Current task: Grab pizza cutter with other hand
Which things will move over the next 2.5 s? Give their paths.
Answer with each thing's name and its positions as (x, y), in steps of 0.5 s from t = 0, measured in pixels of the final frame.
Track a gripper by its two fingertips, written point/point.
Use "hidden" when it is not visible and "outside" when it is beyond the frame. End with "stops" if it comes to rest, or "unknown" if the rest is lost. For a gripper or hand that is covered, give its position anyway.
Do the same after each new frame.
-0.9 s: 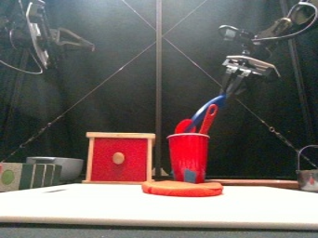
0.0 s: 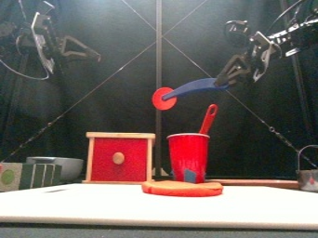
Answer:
blue pizza cutter with red wheel: (187, 90) (174, 92) (155, 101) (131, 115) (115, 119) (110, 120)
left gripper: (100, 57)/(98, 60) (110, 53)/(110, 61) (118, 48)/(119, 60) (121, 55)/(124, 69) (119, 87)/(124, 103) (115, 109)/(120, 123)
right gripper: (215, 83)/(219, 85) (205, 85)/(209, 88) (190, 92)/(194, 95) (169, 103)/(174, 105) (155, 106)/(161, 108) (152, 107)/(157, 109)

